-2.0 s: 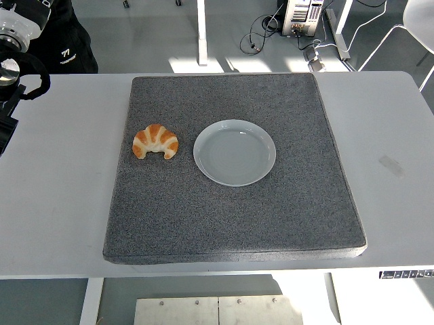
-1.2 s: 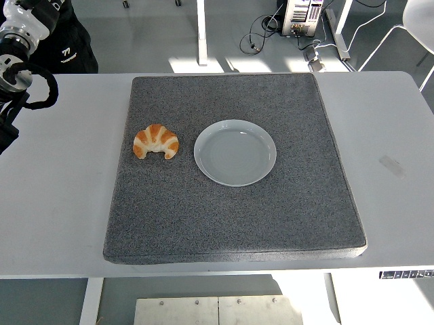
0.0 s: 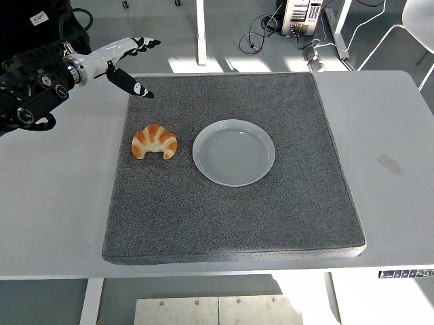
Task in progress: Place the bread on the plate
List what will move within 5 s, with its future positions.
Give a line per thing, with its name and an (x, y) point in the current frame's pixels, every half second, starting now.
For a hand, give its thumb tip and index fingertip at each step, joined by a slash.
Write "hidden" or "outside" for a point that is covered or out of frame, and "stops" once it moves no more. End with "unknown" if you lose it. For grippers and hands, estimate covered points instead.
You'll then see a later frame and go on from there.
croissant: (155, 141) (155, 141) (155, 141) (155, 141) (155, 141) (155, 141) (155, 141) (153, 139) (157, 110) (201, 93) (232, 118)
black and white robot hand: (153, 96)/(160, 42) (176, 109)/(189, 57) (175, 120)/(190, 68) (144, 134)/(163, 83) (135, 143)/(156, 93) (148, 151)/(167, 104) (156, 157)/(175, 117) (154, 148)/(168, 128) (158, 118)/(169, 96) (203, 101)/(209, 76) (233, 126)/(242, 102)

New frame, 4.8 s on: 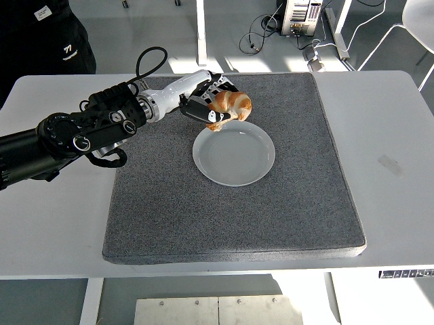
croissant: (229, 108) (237, 131) (233, 138) (229, 143) (233, 138) (235, 140) stops
black and white robot hand: (230, 116)/(238, 91) (238, 140)/(247, 117) (233, 145)/(243, 123) (230, 149)/(240, 128) (231, 149)/(242, 114) (235, 137)/(244, 95) (220, 103)/(221, 60) (190, 62)/(175, 25) (161, 36)/(133, 8) (133, 27)/(99, 5) (102, 21)/(67, 2)

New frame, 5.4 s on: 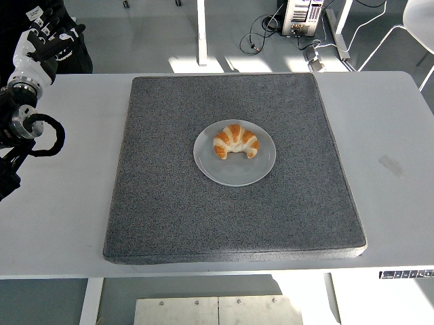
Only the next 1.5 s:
black and white robot hand: (85, 26)/(52, 9) (66, 25)/(32, 10) (66, 24)/(36, 18) (70, 16)/(42, 17)

